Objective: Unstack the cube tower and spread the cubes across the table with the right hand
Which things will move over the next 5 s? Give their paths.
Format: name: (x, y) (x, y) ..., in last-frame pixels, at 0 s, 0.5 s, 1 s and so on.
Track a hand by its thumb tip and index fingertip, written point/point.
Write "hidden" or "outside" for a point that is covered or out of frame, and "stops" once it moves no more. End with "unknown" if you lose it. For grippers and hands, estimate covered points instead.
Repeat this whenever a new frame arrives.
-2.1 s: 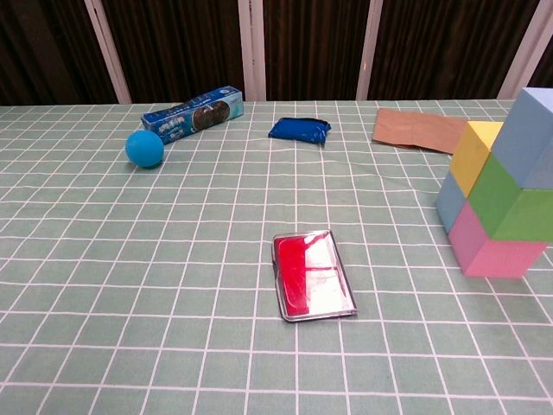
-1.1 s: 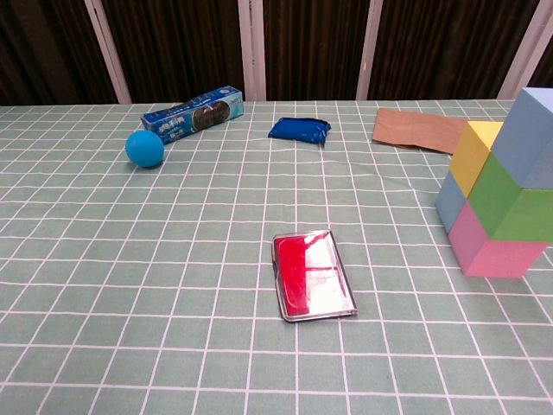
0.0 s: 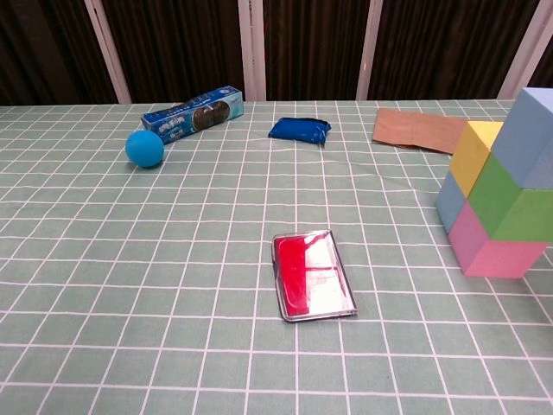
light blue cube: (537, 138) (537, 138) (538, 139) (537, 134) (497, 102) (372, 110) (285, 163) (264, 172) (260, 168) stops
right robot hand: outside (539, 172)/(484, 80) (532, 169)/(478, 79) (533, 159)/(481, 65) (479, 125)/(439, 24) (341, 128)/(322, 29) (279, 170)/(275, 71) (345, 153)/(340, 47) (410, 131)/(400, 21) outside outside

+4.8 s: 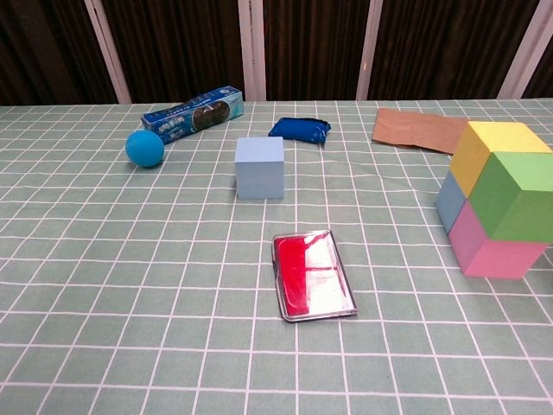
green cube: (518, 195) (518, 195) (518, 195) (518, 195) (524, 204) (528, 209) (523, 209) (523, 208) (531, 202) (533, 205) (537, 211)
yellow cube: (496, 159) (496, 159) (496, 159) (477, 156) (459, 153) (456, 150) (444, 159) (372, 203) stops
pink cube: (496, 238) (496, 238) (496, 238) (496, 238) (498, 239) (499, 243) (495, 252) (495, 252) (500, 249) (505, 254) (499, 255)
light blue cube: (475, 201) (475, 201) (475, 201) (471, 199) (465, 196) (463, 194) (457, 195) (423, 200) stops
right robot hand: outside outside (551, 220)/(526, 129) (525, 221)/(490, 125) (495, 217)/(463, 120) (487, 208)/(460, 115) (491, 204)/(465, 112) (493, 201)/(464, 108) (517, 193)/(496, 102) (523, 215)/(499, 127) (527, 223)/(499, 133)

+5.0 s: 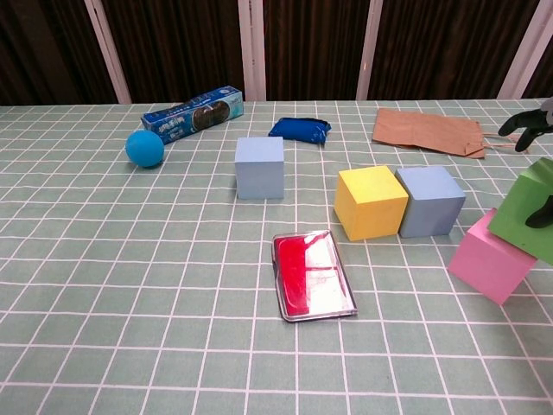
green cube: (537, 211) (550, 139) (551, 106) (518, 141) (497, 162) stops
right robot hand: (527, 223)/(499, 133) (547, 146)/(540, 62) (540, 112)/(549, 30) (520, 140)/(520, 62) (494, 170)/(479, 86) (452, 206)/(415, 108) (400, 230)/(360, 134) (375, 225)/(339, 135) (363, 219)/(331, 133) (364, 218)/(334, 134) (356, 225)/(326, 141)

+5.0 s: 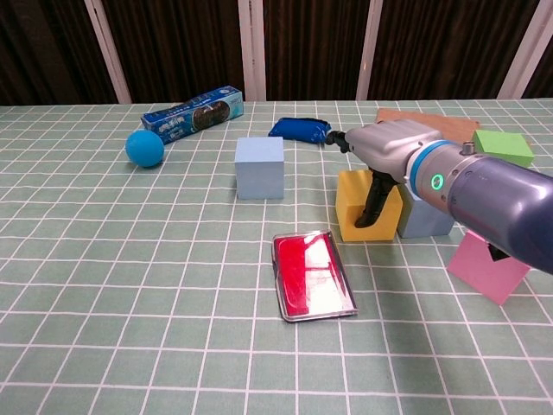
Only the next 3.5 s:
yellow cube: (369, 205) (354, 199) (349, 218) (340, 240) (327, 250) (335, 251) (356, 247) (357, 247)
right robot hand: (356, 225)/(326, 141) (341, 218)/(312, 125) (336, 238)/(305, 138) (327, 262)/(294, 157) (316, 271)/(280, 163) (366, 227)/(328, 119) (442, 164)/(409, 56) outside

